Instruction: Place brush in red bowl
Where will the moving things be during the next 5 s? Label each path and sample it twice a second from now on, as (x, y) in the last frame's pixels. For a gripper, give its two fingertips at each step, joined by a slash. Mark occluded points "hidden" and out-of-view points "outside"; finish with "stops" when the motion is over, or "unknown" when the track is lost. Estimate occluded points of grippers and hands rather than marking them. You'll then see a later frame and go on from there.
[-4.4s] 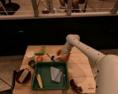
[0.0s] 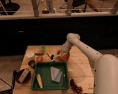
white dish brush with dark bristles: (60, 55) (60, 55) (61, 55) (61, 54) (62, 53) (62, 54) stops
robot's right gripper: (61, 56)/(60, 56) (61, 56)/(60, 56) (61, 56)/(61, 56) (62, 56)/(62, 55) (63, 56)/(61, 53) (66, 58)/(61, 50) stops

